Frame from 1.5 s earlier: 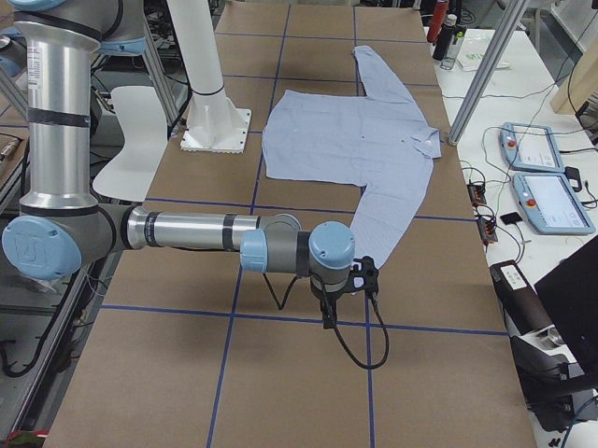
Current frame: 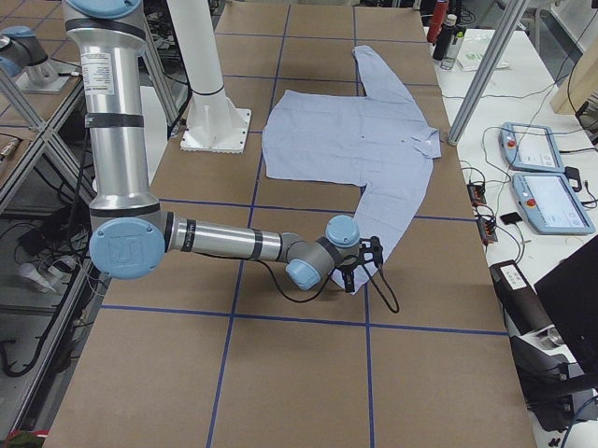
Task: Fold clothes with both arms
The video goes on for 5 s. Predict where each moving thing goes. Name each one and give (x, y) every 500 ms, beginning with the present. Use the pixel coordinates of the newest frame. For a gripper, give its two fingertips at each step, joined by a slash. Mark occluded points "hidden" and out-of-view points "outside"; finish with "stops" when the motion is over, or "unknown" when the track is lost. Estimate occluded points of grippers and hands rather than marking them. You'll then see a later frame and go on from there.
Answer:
robot's right gripper: (345, 260)/(349, 286) (337, 261)/(340, 287) (335, 262)/(338, 284) (335, 265)/(337, 283) (335, 266)/(337, 284) (336, 272)/(337, 282) (335, 274)/(336, 283) (335, 275)/(336, 282) (338, 276)/(338, 276) (351, 253)/(351, 253) (379, 192)/(379, 192)

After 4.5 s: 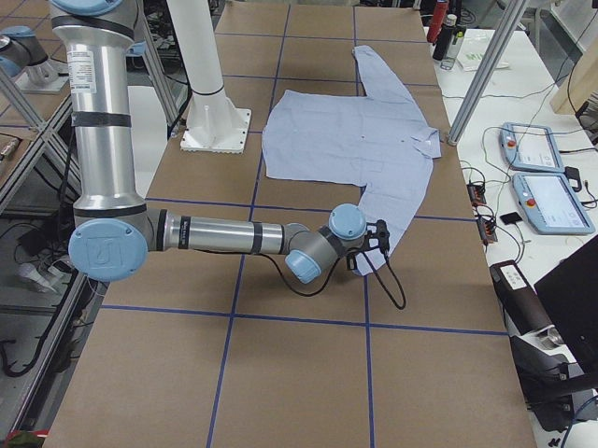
light blue long-sleeved shirt: (360, 150) (358, 145) (356, 140) (355, 136) stops
robot's left gripper: outside outside outside outside outside outside outside outside outside outside (362, 5)/(361, 11)
robot's right gripper: (350, 255)/(350, 255) (378, 195)/(378, 195) (389, 136)/(389, 136) (393, 106)/(393, 106) (393, 91)/(393, 91) (392, 92)/(392, 92) (384, 100)/(384, 100) (376, 104)/(377, 104) (370, 99)/(378, 108) (371, 94)/(380, 107) (372, 99)/(377, 113)

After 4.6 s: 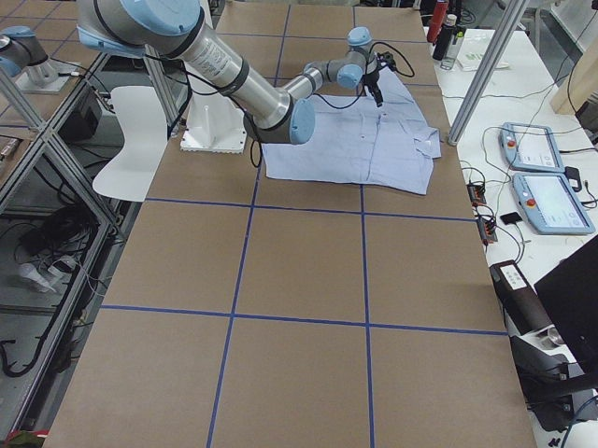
robot's left gripper: outside (363, 9)/(362, 15) (365, 22)/(366, 30) (368, 32)/(370, 40) (365, 39)/(367, 47) (361, 45)/(363, 54) stops
robot's right gripper: (371, 93)/(379, 107) (374, 103)/(379, 117) (377, 118)/(381, 133) (375, 129)/(381, 145) (376, 132)/(382, 150) stops

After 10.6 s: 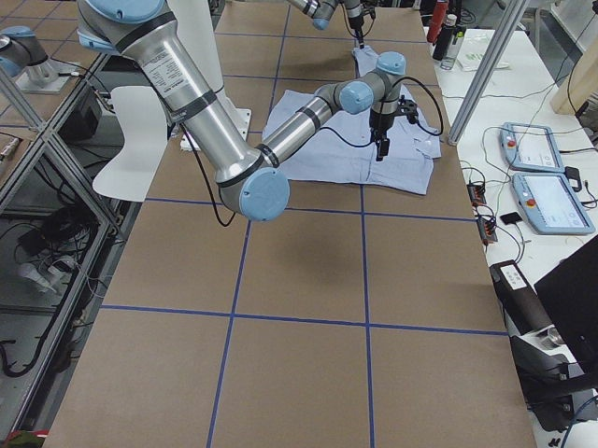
robot's left gripper: (363, 50)/(363, 50) (366, 47)/(367, 47) (378, 41)/(378, 41) (385, 55)/(385, 55) (386, 80)/(386, 80) (387, 88)/(387, 88) (389, 93)/(389, 93) (391, 98)/(391, 98) (389, 103)/(389, 103) (389, 113)/(389, 113) (378, 130)/(378, 130)
robot's right gripper: (373, 143)/(378, 161) (371, 150)/(377, 168) (362, 171)/(367, 190) (351, 190)/(357, 210) (351, 195)/(356, 216) stops

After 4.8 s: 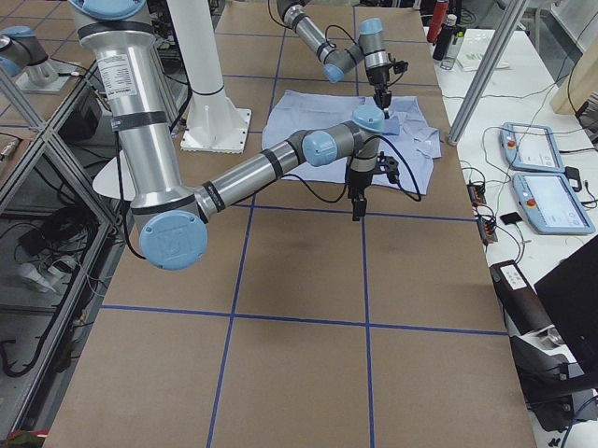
robot's left gripper: (386, 120)/(386, 120) (374, 140)/(374, 140) (372, 147)/(372, 147) (371, 147)/(371, 147) (367, 140)/(372, 140) (359, 118)/(364, 119) (347, 84)/(350, 87) (336, 68)/(338, 71) stops
robot's right gripper: (351, 199)/(356, 220) (351, 198)/(356, 219) (351, 198)/(356, 218) (352, 197)/(357, 218) (351, 192)/(355, 213) (347, 178)/(350, 201) (327, 170)/(326, 192) (299, 168)/(296, 187) (280, 163)/(277, 179) (269, 163)/(267, 179) (266, 167)/(264, 181)

